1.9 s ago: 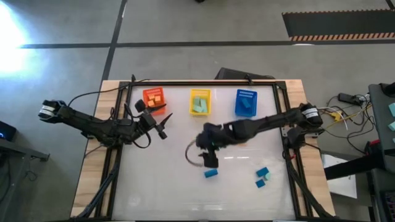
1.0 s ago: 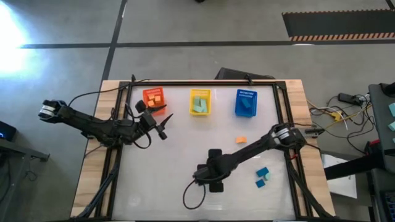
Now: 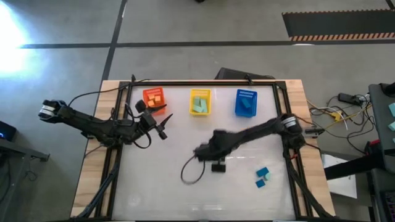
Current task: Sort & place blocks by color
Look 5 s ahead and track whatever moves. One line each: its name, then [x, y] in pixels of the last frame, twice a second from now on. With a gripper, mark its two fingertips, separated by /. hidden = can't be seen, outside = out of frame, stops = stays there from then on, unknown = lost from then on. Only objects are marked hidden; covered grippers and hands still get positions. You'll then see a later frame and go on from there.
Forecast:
robot's right gripper: [217, 155]/[217, 151] [240, 102]/[244, 100] [241, 99]/[245, 99] [241, 98]/[247, 97] [239, 100]/[245, 99] [232, 118]/[237, 115] [245, 139]/[247, 132] [242, 142]/[243, 136] [237, 142]/[237, 137] [237, 142]/[238, 138] [242, 144]/[240, 136]

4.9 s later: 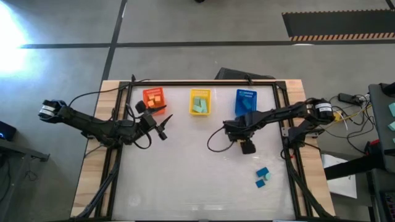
orange block: [241, 140] [240, 142] [228, 141] [206, 141] [196, 148] [194, 151] [194, 151] [194, 151] [181, 124] hidden hidden
robot's left gripper: [167, 106]/[172, 114] [167, 106]/[172, 114] [167, 106]/[172, 114] [171, 112]/[175, 121] [181, 143]/[180, 153] [194, 143]/[195, 152] [195, 147]/[195, 156] [195, 149]/[196, 154] [183, 121]/[186, 125] [155, 98]/[159, 100] [152, 97]/[159, 100]
robot's right gripper: [242, 144]/[240, 136] [244, 146]/[240, 138] [238, 144]/[237, 140] [195, 140]/[195, 135] [192, 151]/[192, 146] [192, 154]/[192, 149] [192, 154]/[192, 149] [192, 154]/[192, 148] [203, 140]/[206, 129] [216, 126]/[221, 117] [215, 130]/[220, 122]

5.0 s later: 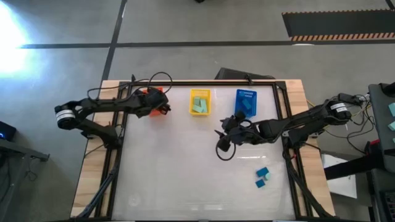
blue rectangular block: [262, 172] [262, 172] hidden hidden hidden hidden hidden hidden hidden hidden [248, 101]
robot's left gripper: [152, 97]/[159, 100] [164, 101]/[171, 106] [171, 103]/[177, 110] [171, 103]/[177, 110] [171, 103]/[177, 110] [171, 102]/[177, 109] [171, 103]/[177, 110] [172, 102]/[178, 109] [172, 102]/[178, 109] [173, 103]/[179, 110] [174, 106]/[180, 114]
robot's right gripper: [215, 130]/[220, 122] [233, 169]/[237, 163] [263, 177]/[263, 168] [262, 179]/[261, 170] [261, 177]/[260, 172] [241, 156]/[242, 151] [247, 109]/[250, 106] [248, 99]/[251, 97] [245, 97]/[252, 94] [240, 115]/[245, 112] [244, 154]/[249, 150]

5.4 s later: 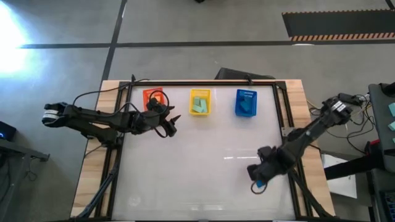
robot's right gripper: [261, 176]/[270, 173] [266, 184]/[276, 183] [266, 181]/[275, 180] [265, 180]/[269, 180] [267, 178]/[270, 178] [249, 161]/[251, 159] [214, 121]/[216, 119] [203, 97]/[204, 95] [201, 95]/[204, 92] [202, 105]/[204, 102] [216, 145]/[216, 144]

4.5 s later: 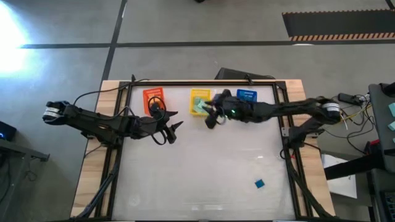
small blue block: [260, 184] hidden hidden hidden hidden hidden hidden hidden hidden [248, 102] [249, 102]
robot's right gripper: [202, 105]/[204, 102] [216, 145]/[216, 144] [260, 175]/[260, 175] [270, 183]/[271, 181] [268, 188]/[264, 177] [262, 189]/[258, 180] [260, 188]/[258, 183] [239, 177]/[238, 172] [232, 126]/[233, 122] [244, 103]/[247, 100] [244, 99]/[250, 95]

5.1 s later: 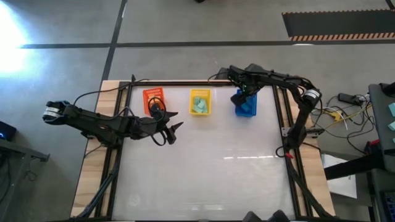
robot's left gripper: [178, 113]/[183, 122] [177, 121]/[180, 129] [162, 133]/[164, 143] [157, 131]/[158, 140] [152, 126]/[152, 127] stops
robot's right gripper: [243, 100]/[250, 95] [211, 116]/[215, 109] [219, 143]/[218, 138] [237, 130]/[237, 129] [244, 123]/[244, 123] [251, 123]/[251, 123] [250, 131]/[250, 131] stops

